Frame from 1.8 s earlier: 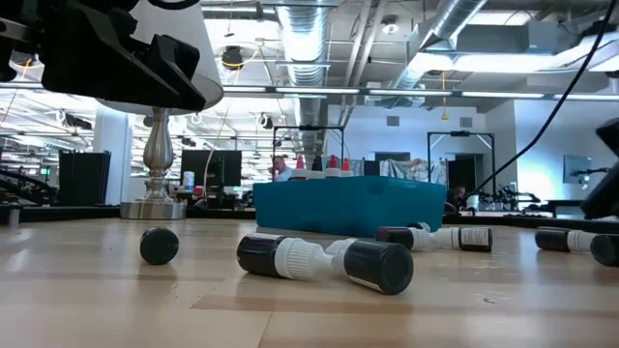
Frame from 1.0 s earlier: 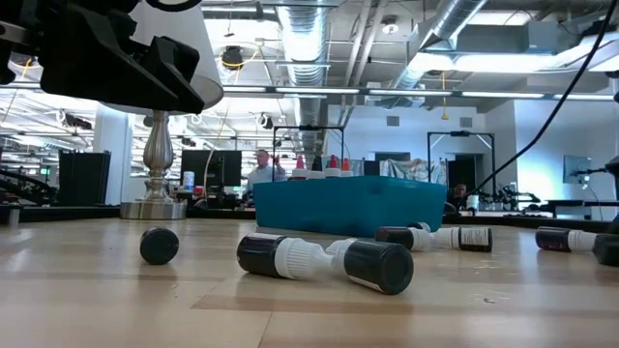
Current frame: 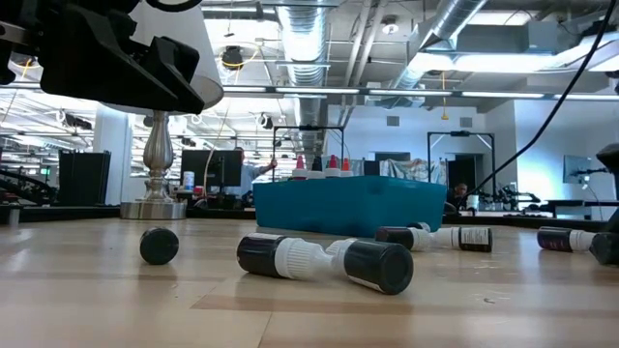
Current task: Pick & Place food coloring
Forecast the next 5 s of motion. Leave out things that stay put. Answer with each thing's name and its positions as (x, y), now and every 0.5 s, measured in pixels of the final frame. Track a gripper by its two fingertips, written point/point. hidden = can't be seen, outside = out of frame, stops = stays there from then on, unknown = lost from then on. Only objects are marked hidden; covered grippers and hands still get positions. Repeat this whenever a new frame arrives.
dark food coloring bottle: (609, 248) hidden hidden hidden (384, 156) hidden hidden hidden hidden hidden hidden
dark food coloring bottle: (159, 246) (159, 246) (159, 246) (159, 246) (159, 246) (159, 246) (159, 246) (159, 246) (161, 244) (165, 243) (175, 242)
robot's left gripper: (199, 108)/(175, 107) (201, 108)/(177, 107) (200, 108)/(176, 106) (200, 110)/(176, 108) (201, 113)/(179, 110) (201, 114)/(179, 110) (201, 114)/(179, 110) (200, 156)/(177, 157) (194, 203)/(154, 211) (195, 235)/(153, 240) (201, 247)/(166, 253)
robot's right gripper: (613, 273)/(596, 265) (486, 195)/(478, 188) (387, 151)/(387, 145) (392, 126)/(393, 123) (380, 154)/(381, 153) (378, 187)/(379, 185) (376, 189)/(377, 188) (376, 189)/(377, 187) (374, 127)/(371, 127) (390, 71)/(383, 74) (391, 67)/(384, 71)

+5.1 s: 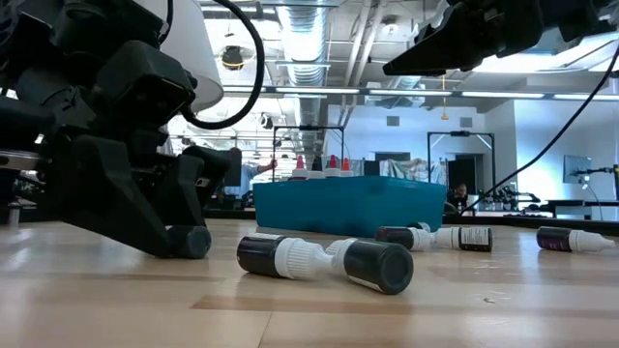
dark food coloring bottle: (177, 242) (183, 241) (195, 231) (207, 221) (279, 171) (337, 149) (347, 160) hidden hidden hidden hidden
robot's left gripper: (202, 247)/(167, 253) (202, 247)/(168, 253) (198, 247)/(173, 252) (198, 247)/(175, 251) (289, 171)/(285, 177) (347, 152)/(349, 157) (347, 163)/(349, 165) (350, 162)/(351, 165) (349, 151)/(346, 152) (308, 129)/(292, 125) (253, 133)/(222, 127)
robot's right gripper: (391, 67)/(384, 71) (391, 67)/(384, 71) (391, 68)/(384, 71) (392, 68)/(385, 72) (392, 65)/(385, 70) (413, 11)/(401, 20) outside outside (482, 38)/(474, 52) (518, 159)/(513, 162) (534, 190)/(536, 192)

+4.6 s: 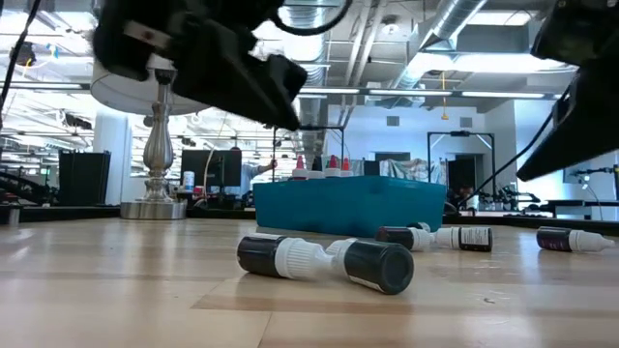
robot's left gripper: (296, 127)/(275, 122) (248, 135)/(215, 128) (250, 140)/(219, 134) (250, 143)/(220, 138) (248, 153)/(220, 149) (244, 158)/(215, 155) (240, 162)/(212, 159) (239, 163)/(211, 160) (239, 163)/(210, 160) (248, 165)/(223, 163) (254, 165)/(233, 164)
robot's right gripper: (524, 175)/(520, 177) (541, 202)/(544, 203) (555, 249)/(561, 242) (546, 254)/(550, 248) (547, 258)/(551, 253) (543, 256)/(547, 251) (532, 258)/(536, 251) (533, 257)/(535, 253) (528, 251)/(529, 245) (491, 215)/(491, 207) (442, 118)/(445, 112)

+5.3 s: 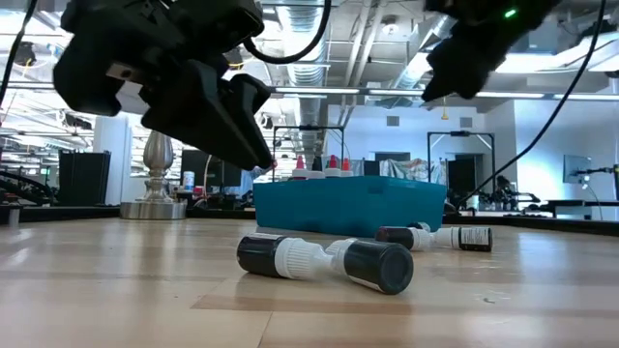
dark bottle with white cap: (286, 257) (286, 257) (286, 257) (286, 257) (286, 257) (286, 257) (286, 257) (288, 256) (290, 256) (300, 222) (320, 147)
dark bottle with white cap: (368, 265) (368, 265) (368, 265) (368, 265) (368, 265) (368, 265) (370, 264) (381, 266) stops
robot's left gripper: (267, 164)/(252, 166) (269, 166)/(257, 169) (267, 173)/(256, 175) (270, 170)/(259, 172) (270, 169)/(260, 171) (295, 180)/(274, 180) (321, 219)/(290, 217) (317, 269)/(287, 273) (310, 275)/(290, 278) (319, 243)/(306, 248) (337, 141)/(334, 145)
robot's right gripper: (425, 99)/(429, 94) (388, 159)/(391, 155) (357, 171)/(360, 170) (360, 179)/(362, 179) (357, 178)/(360, 178) (353, 165)/(353, 164) (371, 100)/(365, 103) (385, 68)/(378, 71) (387, 67)/(379, 71) (388, 70)/(381, 74) (398, 66)/(389, 72)

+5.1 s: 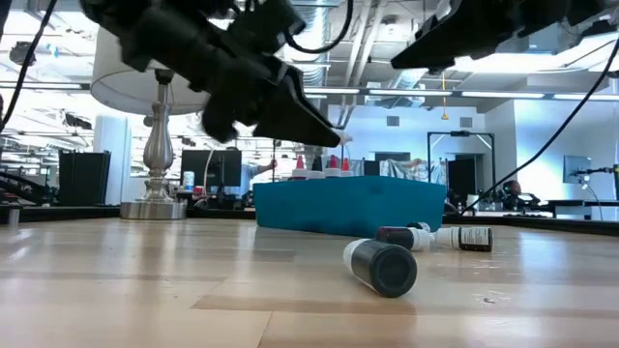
dark bottle with white cap: (324, 133) (326, 155) (321, 162) hidden hidden hidden hidden hidden hidden hidden hidden
robot's left gripper: (337, 139)/(335, 143) (334, 155)/(334, 159) (329, 161)/(329, 164) (331, 161)/(330, 163) (336, 146)/(332, 145) (299, 77)/(281, 70) (251, 19)/(218, 7) (243, 14)/(209, 3) (244, 24)/(212, 14) (245, 42)/(216, 36) (249, 46)/(221, 41)
robot's right gripper: (403, 59)/(393, 65) (428, 30)/(415, 43) (418, 29)/(408, 46) (414, 46)/(405, 61) (441, 115)/(435, 123) (462, 182)/(461, 182) (453, 211)/(456, 206) (451, 222)/(454, 217) (446, 236)/(451, 235) (440, 246)/(446, 246) (448, 251)/(451, 251)

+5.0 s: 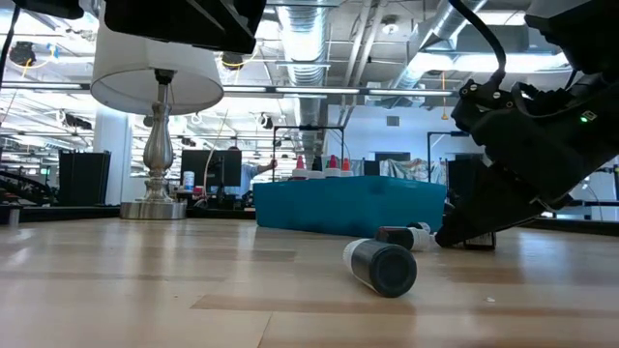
white-labeled food coloring bottle: (463, 238) (467, 229) (471, 221) (445, 201) (411, 178) (384, 161) (383, 168) (383, 172) hidden hidden hidden
robot's left gripper: (249, 46)/(221, 41) (251, 60)/(225, 57) (255, 65)/(233, 61) (259, 83)/(242, 82) (267, 78)/(254, 73) (269, 110)/(259, 106) (289, 112)/(282, 110) (290, 113)/(283, 111) (290, 113)/(283, 110) (326, 129)/(319, 128) (361, 132)/(338, 131)
robot's right gripper: (448, 251)/(451, 251) (446, 250)/(448, 248) (447, 243)/(448, 241) (422, 149)/(422, 150) (380, 124)/(384, 124) (368, 168)/(370, 167) (373, 172)/(374, 172) (369, 172)/(371, 173) (369, 172)/(371, 174) (361, 161)/(365, 162) (366, 132)/(364, 133)

